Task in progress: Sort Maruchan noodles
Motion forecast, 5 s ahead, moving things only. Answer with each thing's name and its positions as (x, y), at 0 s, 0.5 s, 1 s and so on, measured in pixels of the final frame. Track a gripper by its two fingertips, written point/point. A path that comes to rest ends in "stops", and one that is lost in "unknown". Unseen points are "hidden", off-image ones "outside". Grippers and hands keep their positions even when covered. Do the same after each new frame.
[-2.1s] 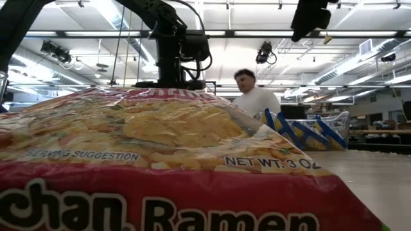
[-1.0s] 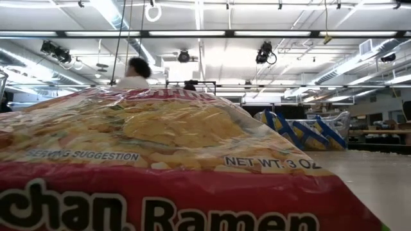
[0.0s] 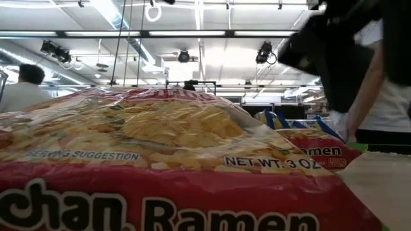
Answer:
pink and green shrimp ramen packet: (301, 151) (285, 151) (277, 150) (277, 150) (284, 151) (283, 147) (266, 107) (244, 53) hidden hidden hidden
robot's left gripper: (173, 4)/(173, 1) (189, 45)/(192, 41) (189, 102)/(206, 94) (211, 129)/(234, 115) (234, 144)/(258, 122) (241, 150)/(249, 144) (241, 74)/(241, 73) (212, 61)/(212, 60) (202, 104)/(202, 104) (198, 109)/(199, 109) (211, 111)/(212, 110)
robot's right gripper: (383, 81)/(333, 106) (333, 125)/(319, 119) (370, 30)/(357, 43) (383, 13)/(369, 31) (377, 18)/(365, 34) (371, 21)/(361, 37) (340, 8)/(335, 19) (317, 27)/(316, 32) (311, 53)/(307, 58) (302, 57)/(300, 62) (288, 57)/(289, 61)

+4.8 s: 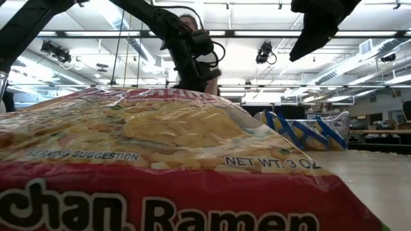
robot's left gripper: (204, 109)/(204, 109) (227, 111)/(228, 110) (236, 118)/(242, 115) (235, 115)/(246, 106) (232, 108)/(245, 96) (181, 86)/(194, 78) (141, 42)/(136, 12) (123, 7)/outside outside (193, 87)/(198, 67) (155, 102)/(144, 61)
robot's right gripper: (291, 57)/(291, 61) (287, 56)/(288, 61) (287, 55)/(288, 60) (286, 55)/(287, 60) (285, 57)/(287, 61) (287, 57)/(288, 62) (294, 49)/(289, 53) (339, 29)/(318, 38) outside outside outside

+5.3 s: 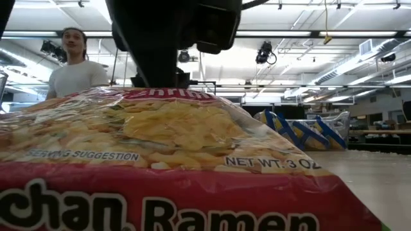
pink and green shrimp ramen packet: (161, 170) (156, 164) (153, 166) (139, 163) (201, 91) (213, 81) (219, 100) (229, 119) (231, 126) stops
robot's left gripper: (167, 131)/(163, 95) (129, 140)/(111, 81) (104, 169)/(95, 117) (118, 190)/(116, 177) (203, 65)/(204, 63) (212, 61)/(213, 60) (216, 82)/(217, 81) (223, 103)/(225, 101) (215, 108)/(227, 98) (192, 114)/(207, 106) (199, 130)/(211, 125)
robot's right gripper: outside outside outside outside outside outside (251, 6)/(252, 14) (248, 14)/(250, 22) (246, 28)/(251, 34) (238, 52)/(242, 56) (238, 50)/(242, 55)

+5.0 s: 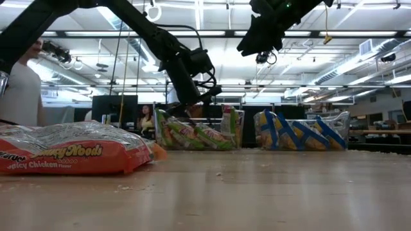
pink and green shrimp ramen packet: (213, 137) (215, 133) (215, 130) (215, 131) (215, 131) (212, 131) (207, 133) (203, 134) stops
robot's left gripper: (199, 130)/(211, 125) (218, 112)/(219, 112) (219, 111)/(226, 107) (181, 109)/(191, 106) (174, 127)/(184, 126) (184, 123)/(184, 123) (180, 109)/(181, 109) (193, 79)/(203, 76) outside outside outside
robot's right gripper: (238, 50)/(242, 55) (238, 50)/(242, 55) (238, 50)/(241, 55) (244, 57)/(247, 62) (244, 56)/(247, 61) (243, 55)/(245, 60) (245, 41)/(247, 47) (242, 26)/(242, 32) (244, 1)/(243, 11) outside (198, 10)/(204, 26)

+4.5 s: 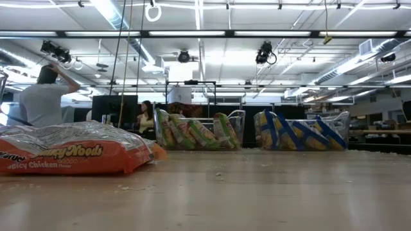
red spicy chicken noodle packet: (76, 150) (76, 150) (76, 150) (76, 150) (77, 149) (104, 112) (141, 56) hidden hidden hidden hidden
robot's left gripper: outside outside (70, 36)/(46, 2) (100, 99)/(66, 102) (110, 141)/(79, 165) (148, 125)/(148, 125) outside outside outside stops
robot's right gripper: outside (198, 10)/(204, 26) (197, 59)/(201, 71) (248, 1)/(245, 16) outside/(252, 1) outside outside outside outside outside outside

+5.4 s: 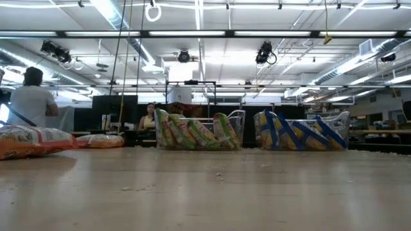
red spicy chicken noodle packet: (33, 142) (33, 142) (33, 142) (42, 142) (57, 143) (68, 143) (73, 144) (76, 144) (84, 143) (74, 62) hidden
robot's left gripper: outside outside (1, 9)/outside (55, 90)/(66, 90) (42, 139)/(61, 140) (155, 79)/(166, 62) (83, 111)/(94, 110) (52, 135)/(60, 147) (65, 136)/(66, 143) (58, 37)/(58, 37) outside

